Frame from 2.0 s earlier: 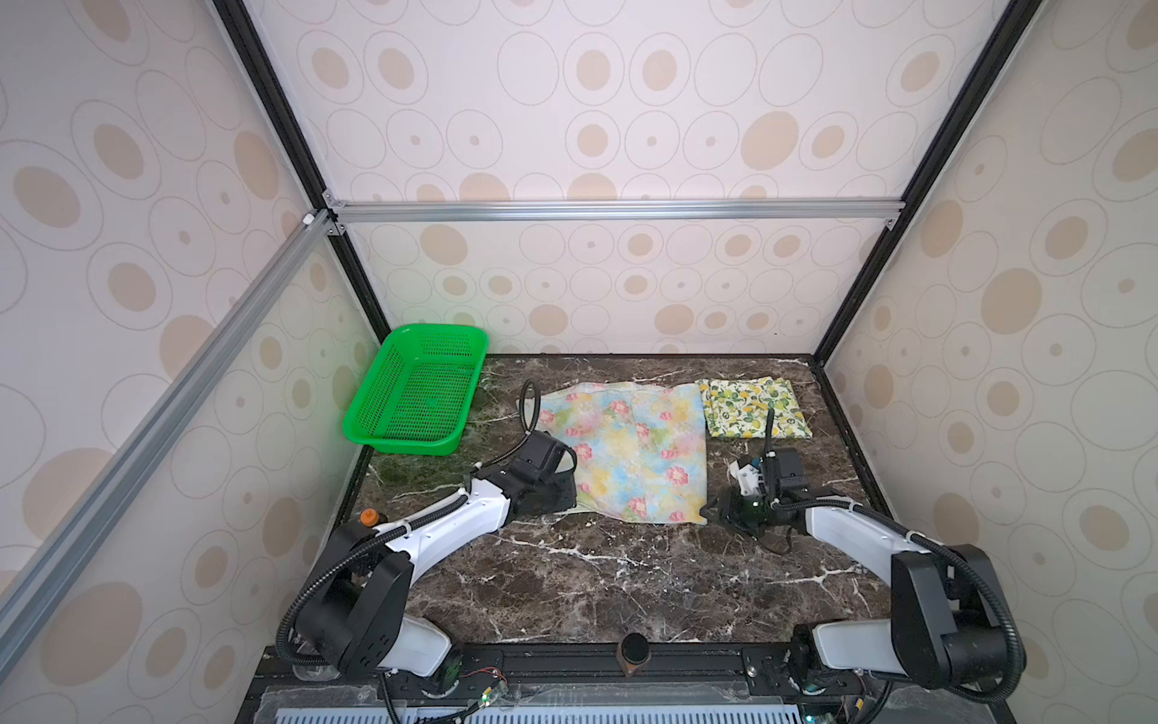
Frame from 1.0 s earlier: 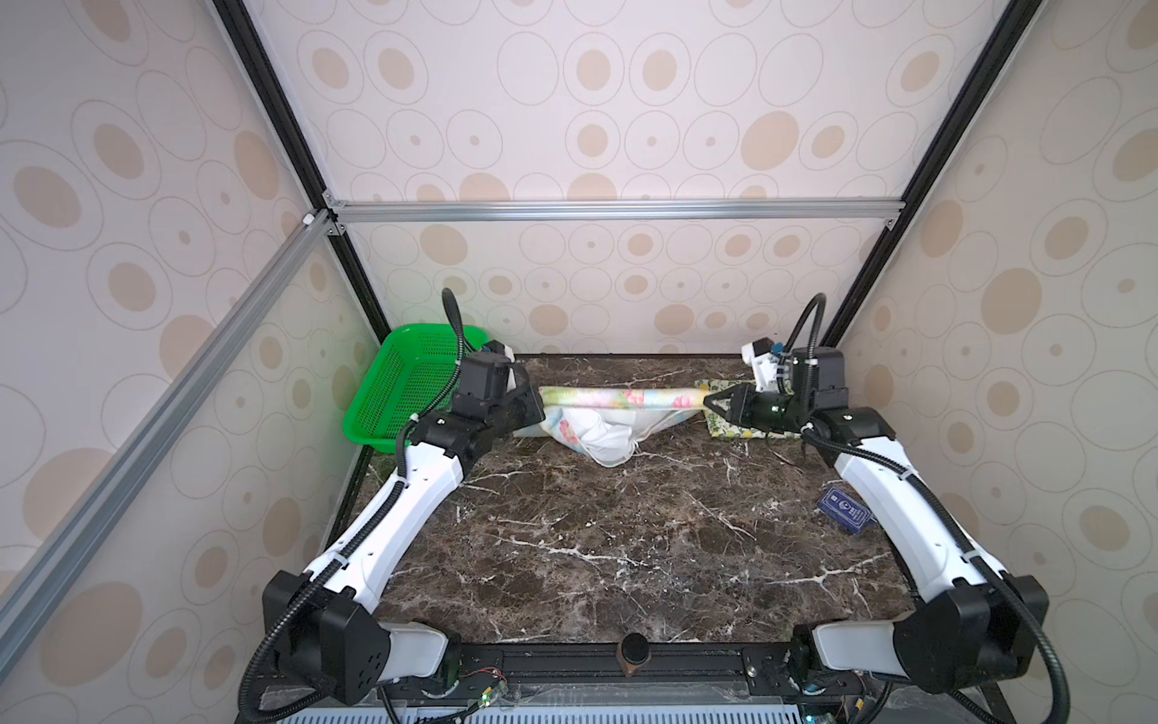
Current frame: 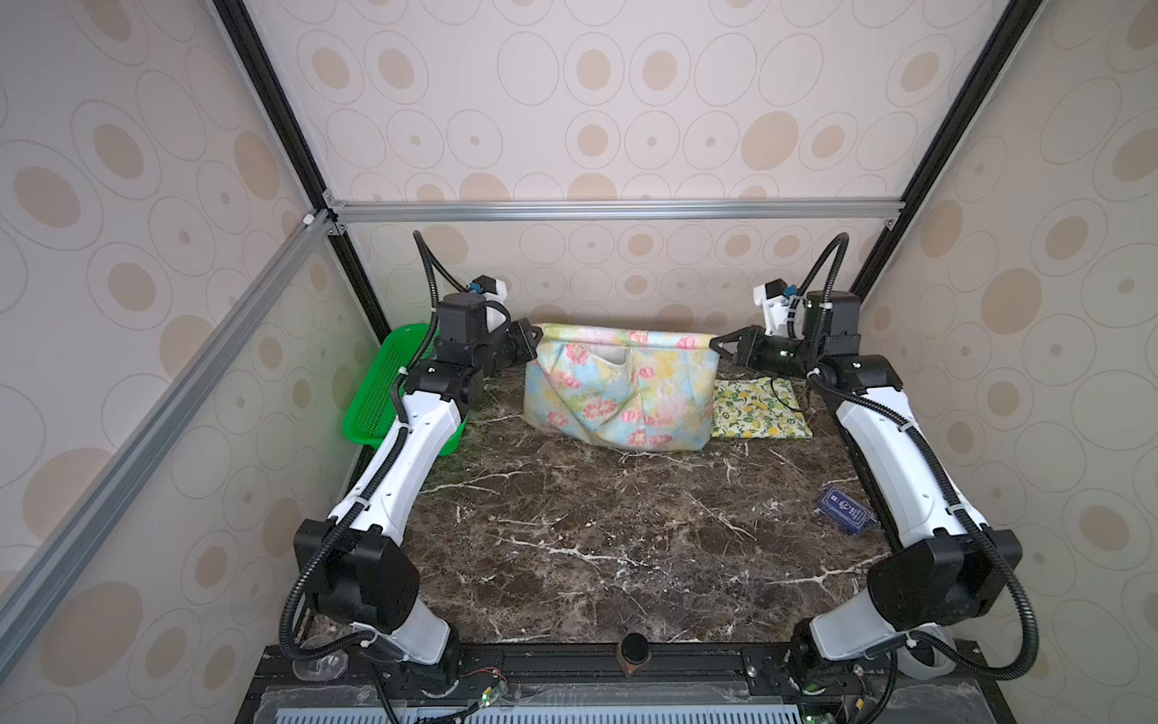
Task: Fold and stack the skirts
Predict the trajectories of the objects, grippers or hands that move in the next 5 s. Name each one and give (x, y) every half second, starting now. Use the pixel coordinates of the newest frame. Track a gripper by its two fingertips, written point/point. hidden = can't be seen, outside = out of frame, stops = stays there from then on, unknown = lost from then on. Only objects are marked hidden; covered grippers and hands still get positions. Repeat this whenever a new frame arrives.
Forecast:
pastel floral skirt: (621, 387) (612, 434) (615, 463) (615, 463) (615, 463) (615, 463) (616, 461) (613, 439) (559, 408) (596, 442) (643, 461)
left gripper: (541, 329)/(539, 337) (536, 440)/(536, 447) (514, 492)/(510, 514) (545, 521)/(539, 539) (548, 532)/(541, 548) (559, 530)/(552, 543) (562, 525)/(555, 532) (566, 458)/(559, 465) (550, 322)/(549, 329) (658, 367)/(654, 378) (679, 404)/(669, 422)
right gripper: (709, 340)/(711, 348) (698, 456)/(700, 462) (718, 496)/(720, 516) (698, 507)/(706, 519) (693, 510)/(702, 523) (691, 516)/(702, 529) (688, 512)/(698, 523) (684, 463)/(688, 470) (633, 445)/(639, 455) (608, 494)/(618, 509) (656, 476)/(673, 507)

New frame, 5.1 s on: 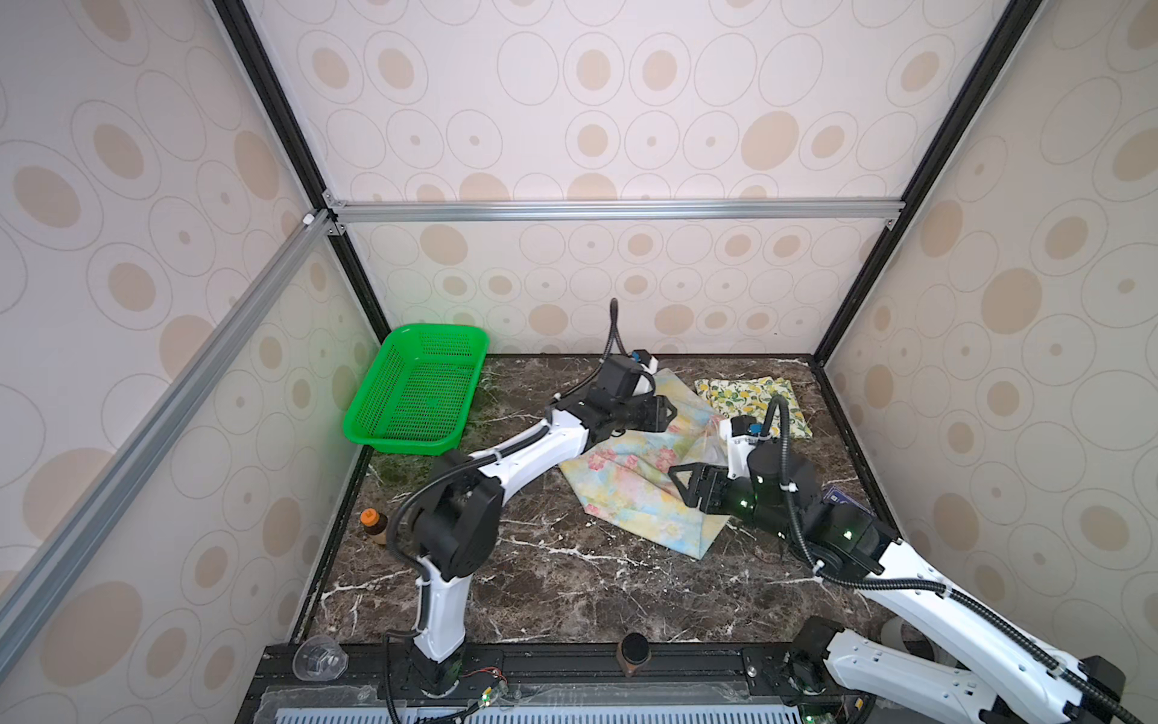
pastel floral skirt: (651, 463) (651, 463) (637, 459) (622, 455) (617, 453) (616, 451) (615, 451) (614, 450) (612, 450) (613, 446) (609, 412)
left gripper: (677, 409)/(666, 429) (610, 478)/(601, 494) (596, 461)/(586, 474) (582, 445)/(571, 455) (598, 475)/(587, 484) (621, 517)/(610, 526) (633, 531)/(624, 538) (628, 539)/(618, 546) (595, 535)/(586, 540) (557, 504)/(548, 509) (553, 361)/(550, 368)
right gripper: (669, 469)/(688, 503) (689, 469)/(700, 489) (692, 468)/(700, 485) (694, 467)/(700, 480) (690, 466)/(695, 478) (685, 464)/(689, 476) (693, 466)/(696, 477) (695, 472)/(699, 481) (698, 479)/(702, 488) (709, 470)/(712, 478) (724, 365)/(726, 372)

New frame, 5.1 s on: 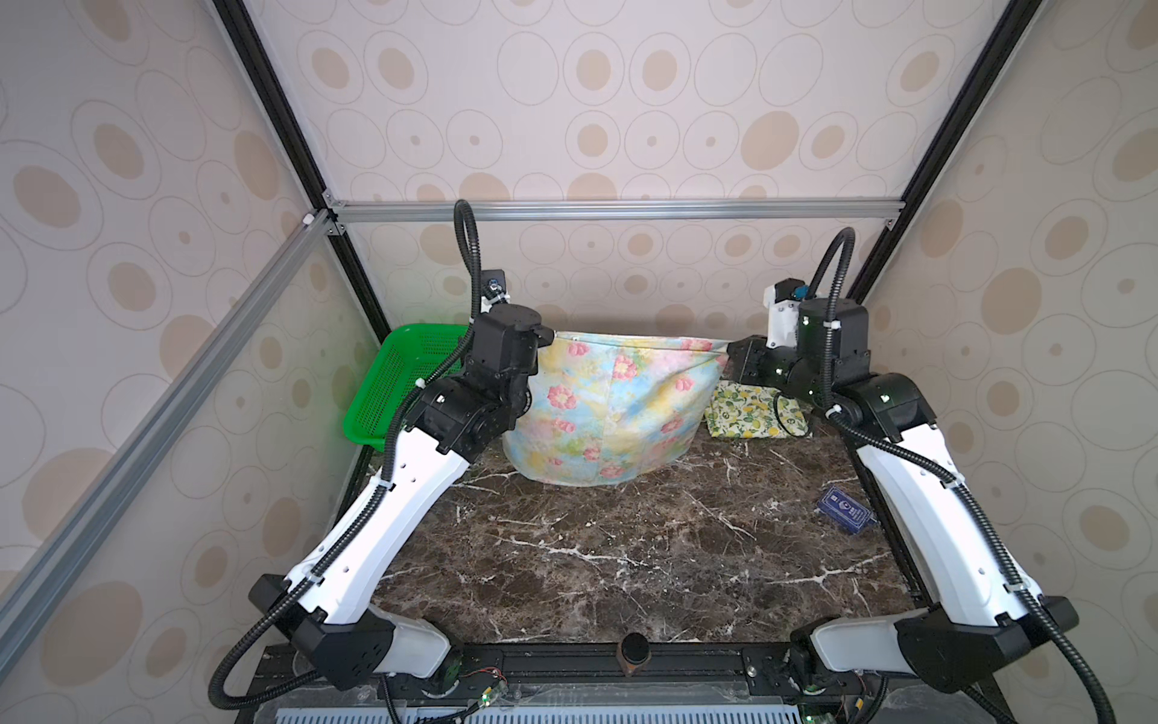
pastel floral skirt: (608, 405) (614, 368) (622, 371) (608, 462) (611, 469) (607, 467) (602, 464) (596, 462) (595, 462) (601, 460) (608, 460)
left gripper: (552, 333)/(550, 340) (557, 302)/(553, 309) (545, 370)/(543, 378) (541, 514)/(535, 524) (548, 509)/(539, 521) (560, 520)/(550, 532) (572, 537)/(562, 548) (584, 554)/(573, 563) (589, 542)/(578, 551) (609, 547)/(599, 555) (622, 544)/(613, 552)
right gripper: (727, 344)/(729, 351) (717, 321)/(719, 329) (710, 386)/(713, 393) (707, 509)/(713, 519) (706, 498)/(713, 513) (704, 488)/(711, 501) (701, 477)/(709, 489) (699, 467)/(706, 477) (690, 466)/(697, 477) (688, 478)/(695, 488) (683, 489)/(690, 498)

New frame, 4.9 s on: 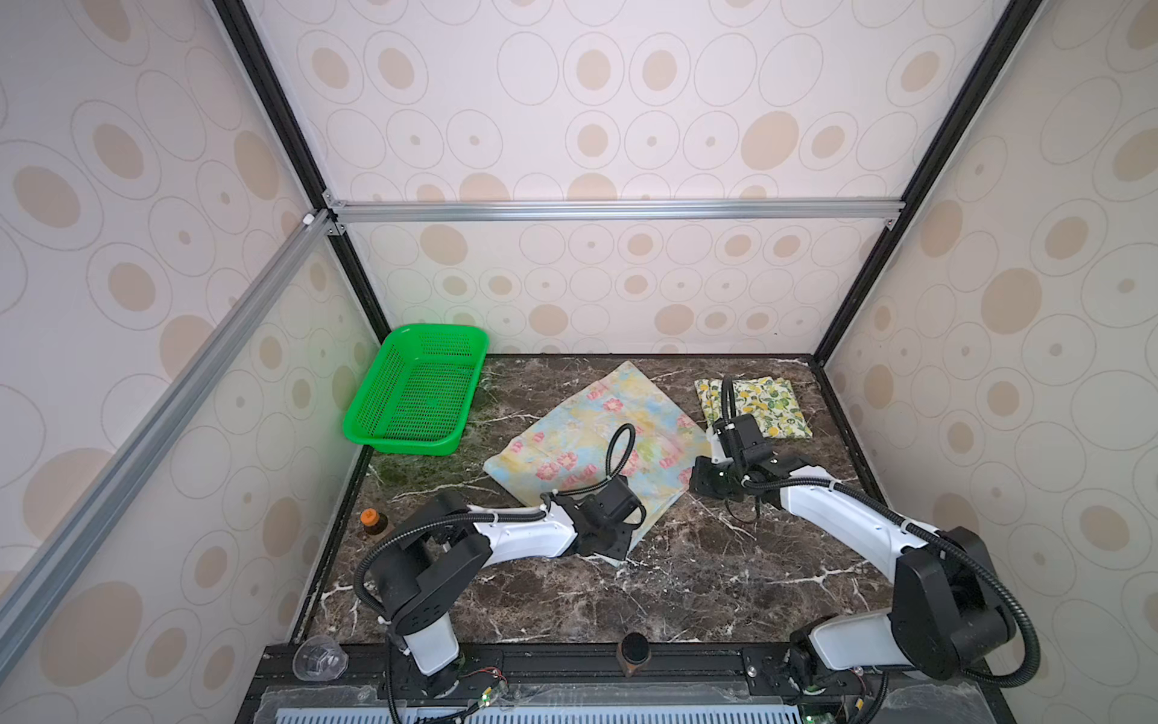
left gripper: (628, 552)/(619, 559) (599, 512)/(590, 525) (518, 491)/(512, 507) (493, 486)/(491, 502) (493, 484)/(488, 504) (499, 480)/(490, 501) stops
right gripper: (689, 483)/(697, 492) (659, 512)/(666, 523) (637, 523)/(644, 532) (625, 511)/(632, 520) (623, 503)/(630, 512) (624, 500)/(631, 509) (625, 499)/(632, 508) (626, 498)/(633, 507) (627, 521)/(635, 530) (628, 544)/(637, 553) (630, 567)/(639, 576)

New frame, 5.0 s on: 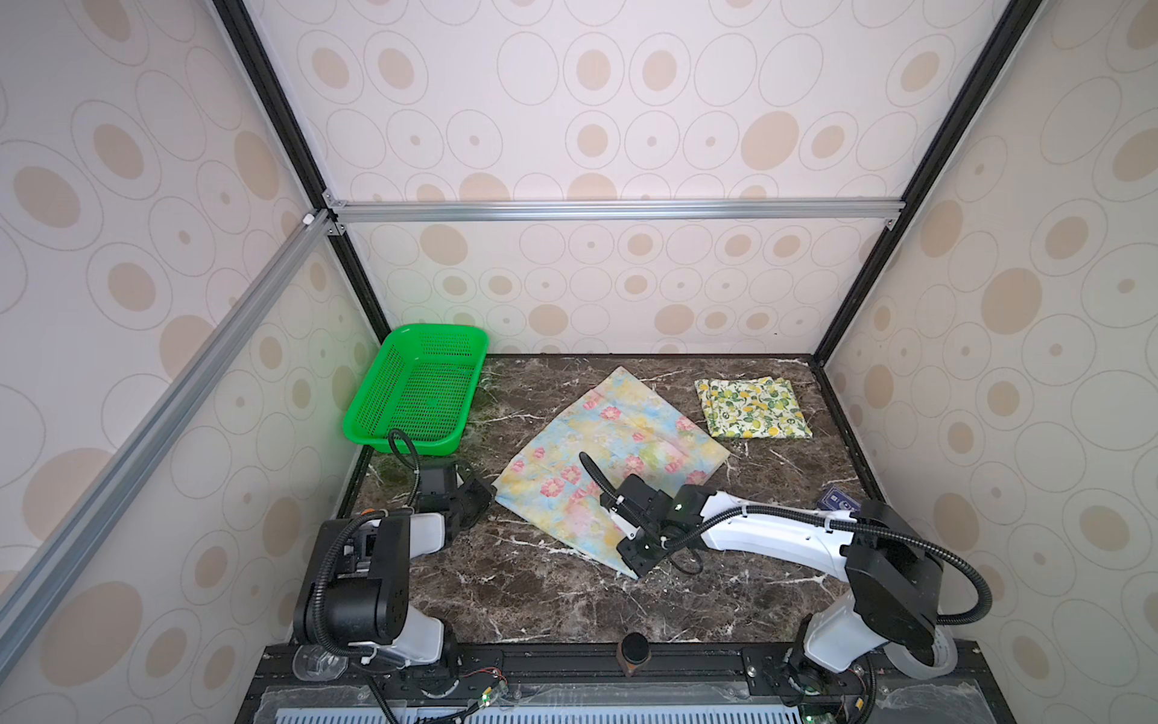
pastel floral skirt: (615, 469) (615, 469) (615, 469) (615, 469) (616, 469) (616, 468) (612, 467) (598, 472) (579, 483) (567, 497) (560, 504)
left gripper: (496, 487)/(494, 496) (496, 487)/(494, 496) (496, 487)/(494, 496) (496, 487)/(494, 496) (496, 487)/(494, 495) (495, 476)/(493, 483) (490, 453)/(487, 460) (479, 443)/(475, 450) (463, 447)/(460, 454) (451, 459)/(448, 466) (447, 457)/(444, 464)
right gripper: (630, 567)/(639, 576) (624, 579)/(635, 590) (621, 581)/(632, 592) (618, 583)/(629, 594) (617, 583)/(628, 594) (619, 579)/(630, 589) (624, 567)/(634, 576) (624, 562)/(633, 570) (619, 574)/(630, 585) (608, 595)/(619, 604) (603, 603)/(614, 613)

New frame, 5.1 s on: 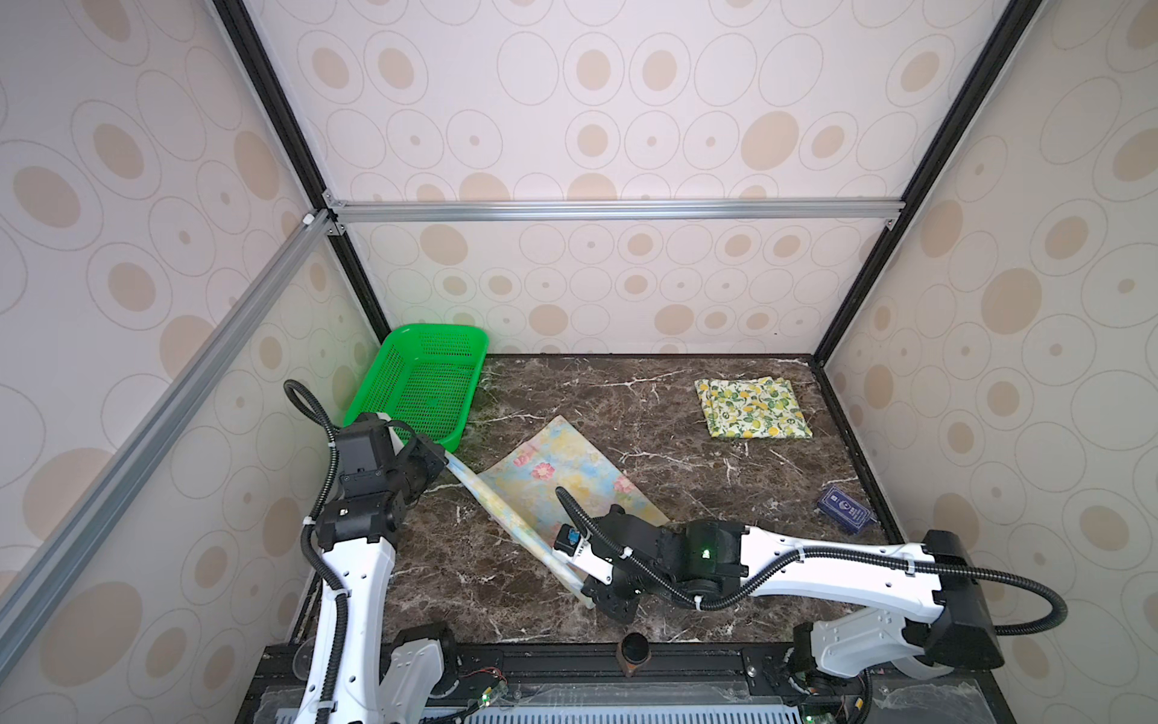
pastel floral skirt: (559, 505) (559, 505) (558, 499) (563, 496) (567, 494) (570, 493) (573, 492) stops
left gripper: (447, 456)/(443, 463) (481, 434)/(478, 442) (514, 411)/(510, 418) (539, 403)/(535, 410) (554, 402)/(550, 407) (563, 402)/(558, 407) (569, 402)/(563, 408) (573, 403)/(568, 409) stops
right gripper: (603, 605)/(613, 614) (603, 565)/(612, 574) (611, 543)/(618, 551) (616, 540)/(623, 548) (621, 537)/(627, 545) (625, 536)/(631, 543) (628, 533)/(636, 541) (633, 529)/(640, 538) stops

